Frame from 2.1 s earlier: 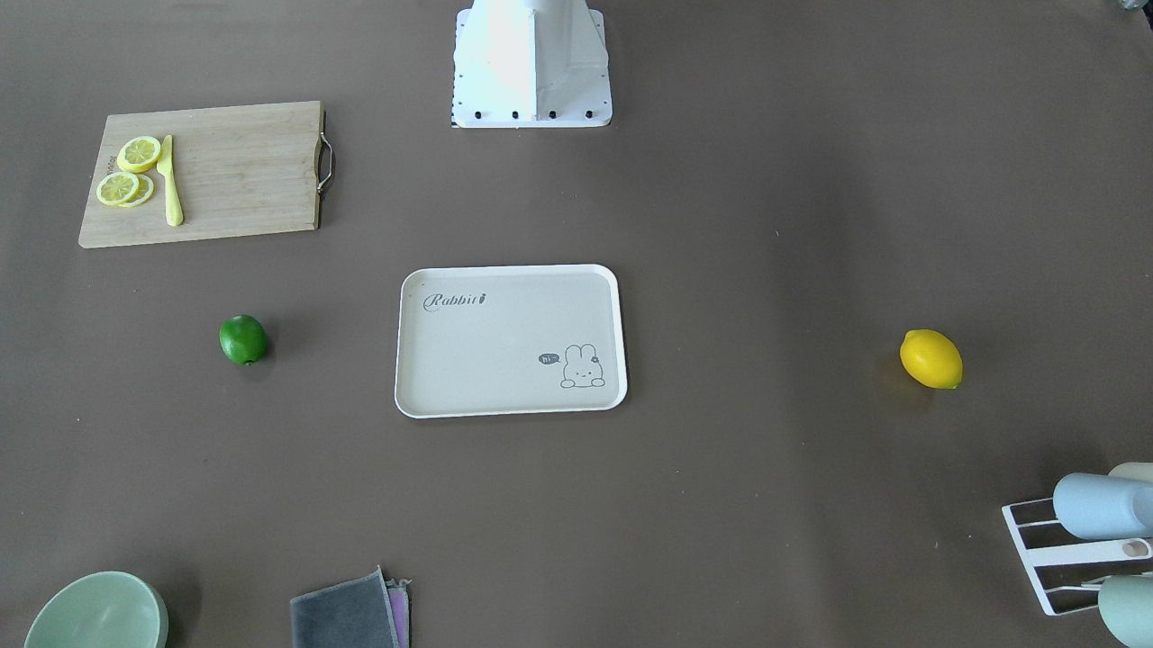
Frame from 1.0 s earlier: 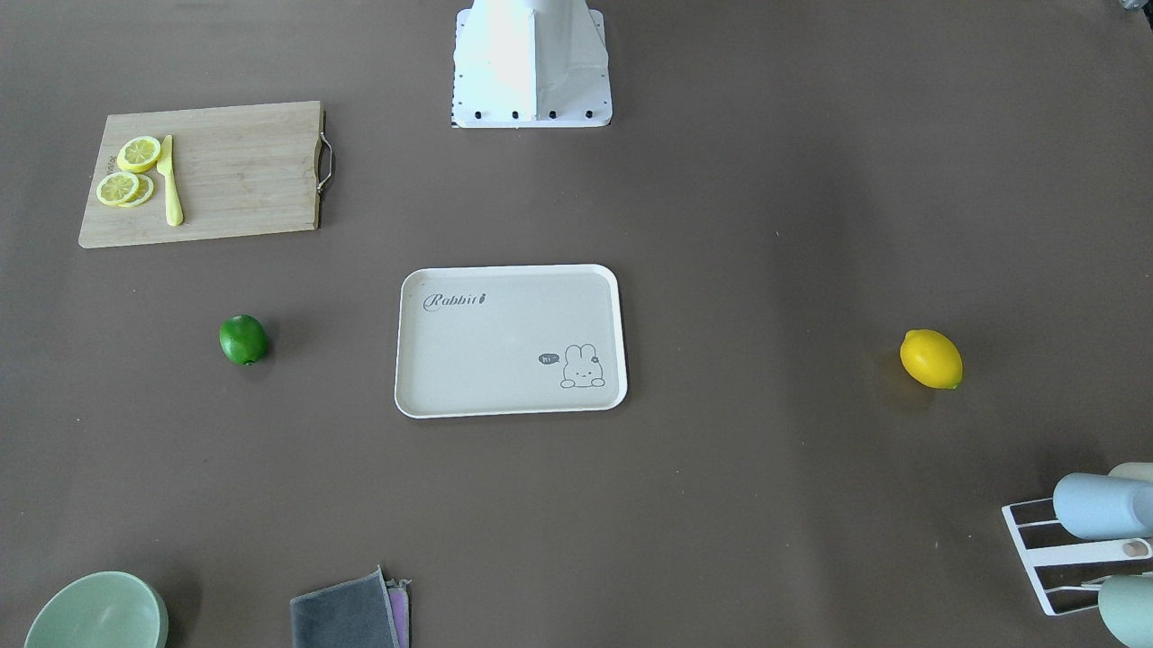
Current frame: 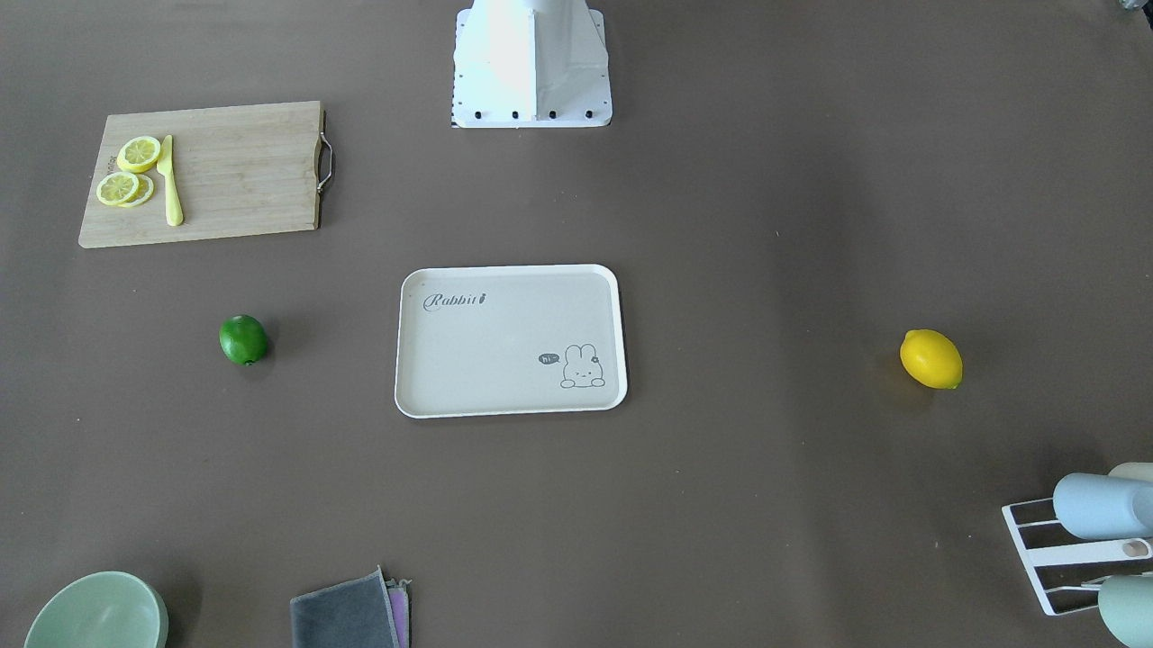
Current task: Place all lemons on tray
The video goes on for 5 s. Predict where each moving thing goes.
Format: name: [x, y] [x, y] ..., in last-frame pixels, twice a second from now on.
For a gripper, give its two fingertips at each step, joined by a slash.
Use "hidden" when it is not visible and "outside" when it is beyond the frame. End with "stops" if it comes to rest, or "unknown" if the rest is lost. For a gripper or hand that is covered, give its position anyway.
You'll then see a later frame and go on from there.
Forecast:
robot's left gripper: outside outside outside outside outside outside [1146, 295]/[1082, 297] [1065, 313]/[1002, 318] [1059, 316]/[995, 321] stops
robot's right gripper: outside outside outside outside outside outside outside [21, 276]/outside [193, 288]/[119, 303] [267, 315]/[196, 335] [263, 336]/[195, 357]

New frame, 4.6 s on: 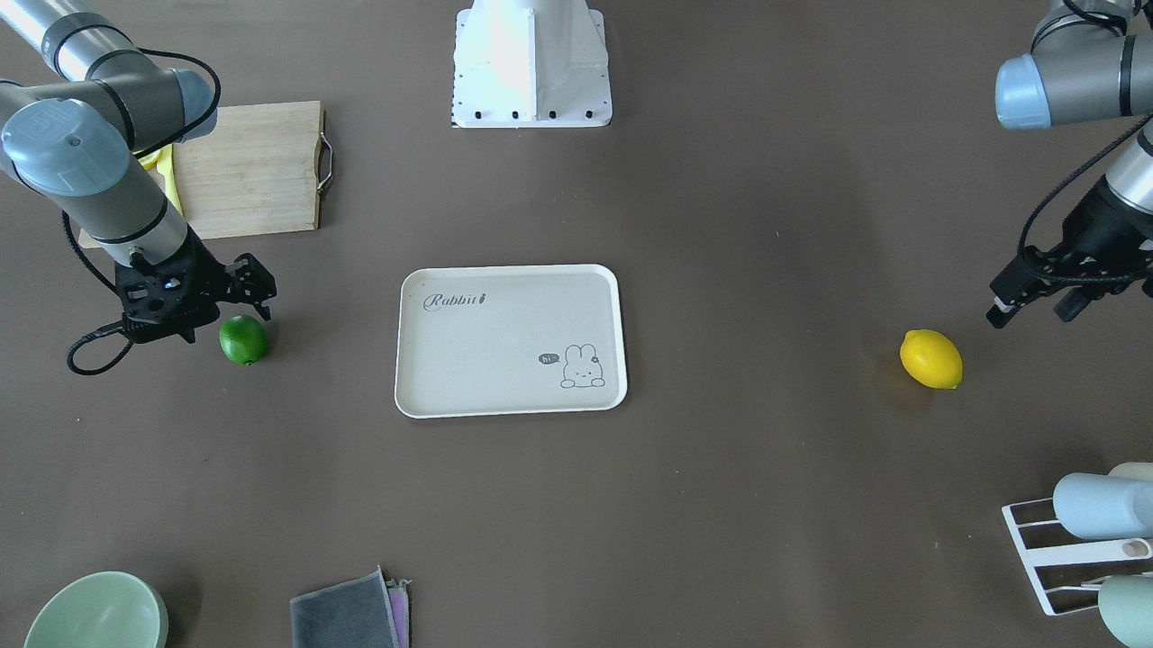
green lime: [243, 338] [243, 339] [243, 340] [248, 336] [280, 305] [306, 286] [322, 282] [340, 279] [375, 277] [384, 274] [407, 289]
yellow lemon: [931, 358] [931, 358] [931, 358] [931, 358] [931, 358] [931, 358] [931, 358] [931, 358] [931, 360] [905, 355] [792, 344]
robot's left gripper: [1059, 318]/[994, 323] [1058, 319]/[993, 324] [1058, 321]/[992, 326] [1057, 322]/[992, 327] [1044, 330]/[980, 335] [1018, 353]/[955, 357] [981, 355]/[921, 360] [968, 356]/[911, 362] [960, 357]/[904, 363] [921, 356]/[879, 360] [818, 345]/[775, 353]
robot's right gripper: [268, 318]/[198, 338] [263, 339]/[196, 360] [268, 345]/[208, 363] [275, 343]/[236, 355] [316, 311]/[273, 321] [336, 292]/[292, 302] [348, 291]/[304, 301] [375, 286]/[331, 296] [406, 285]/[363, 295] [415, 282]/[372, 291] [438, 286]/[396, 293]

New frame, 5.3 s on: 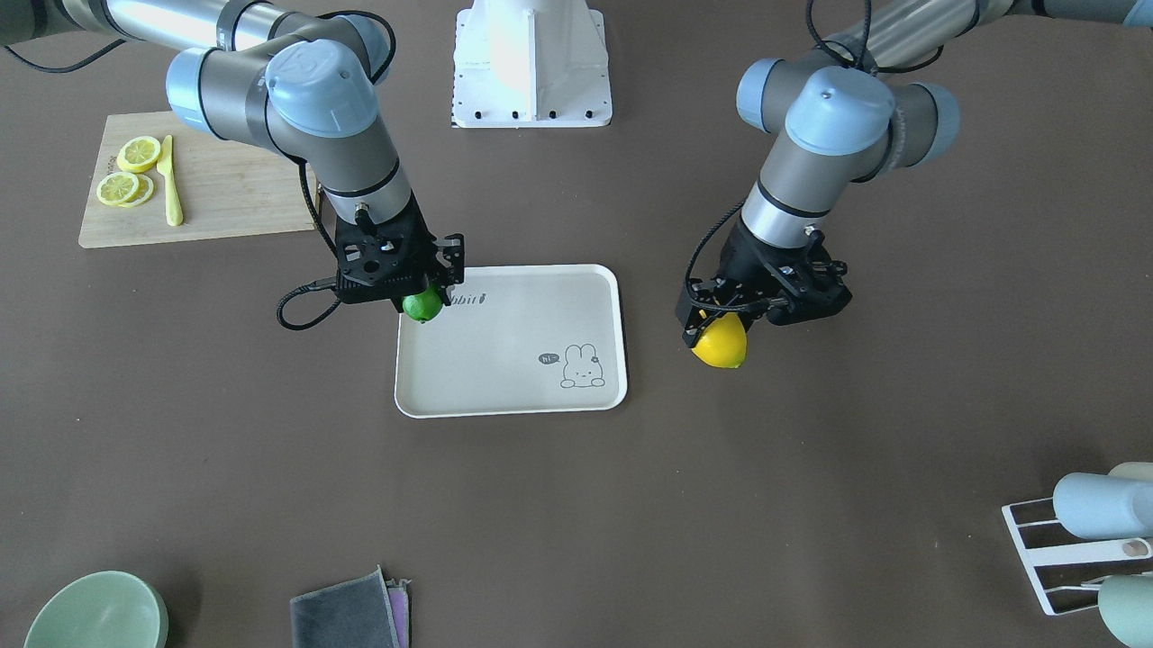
green lime: [422, 299] [436, 329] [449, 330] stops
yellow lemon: [719, 337] [619, 322] [585, 320] [575, 322] stops
robot's left gripper: [736, 335]/[693, 343] [631, 317]/[586, 327] [596, 320]/[551, 330] [593, 316]/[550, 326] [594, 314]/[551, 324] [600, 310]/[545, 322] [638, 313]/[573, 316] [763, 329]/[693, 328] [913, 357]/[839, 361] [1067, 348]/[987, 350] outside
robot's right gripper: [449, 306]/[407, 312] [462, 342]/[421, 347] [475, 342]/[435, 347] [477, 338]/[438, 342] [475, 341]/[435, 345] [481, 339]/[428, 344] [476, 342]/[406, 348] [385, 337]/[310, 349] [294, 360]/[214, 368] [180, 364]/[92, 374] outside

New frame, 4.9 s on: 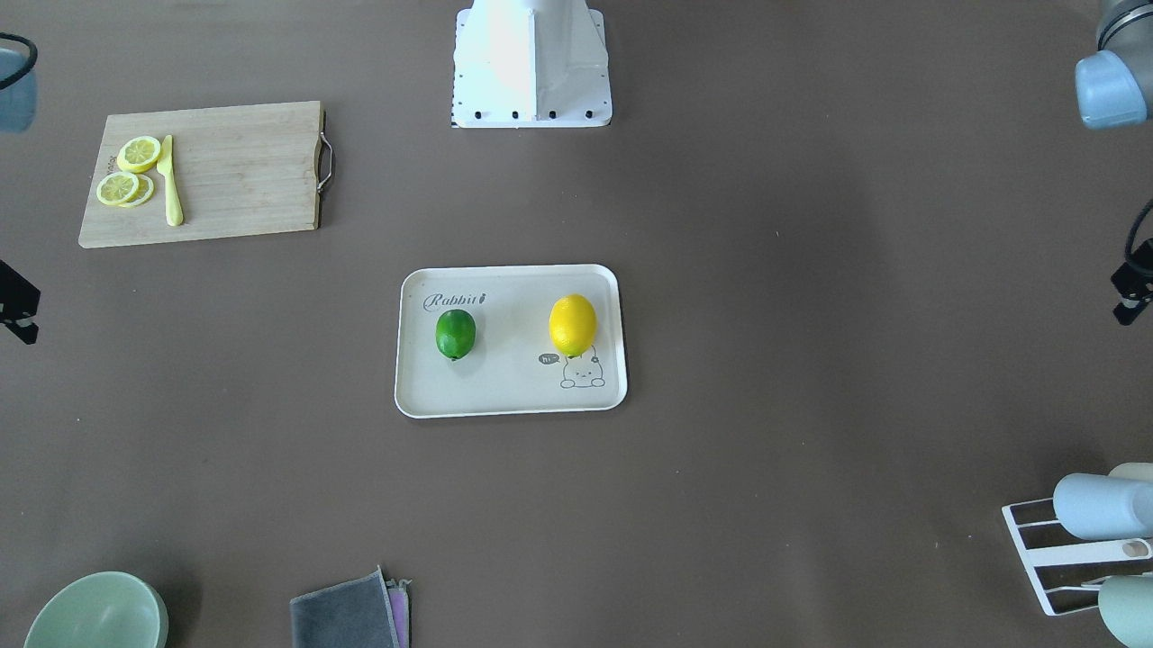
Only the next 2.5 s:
robot's left gripper: outside/[1122, 320] outside outside outside stops
robot's right gripper: [32, 338]/outside outside outside outside outside outside

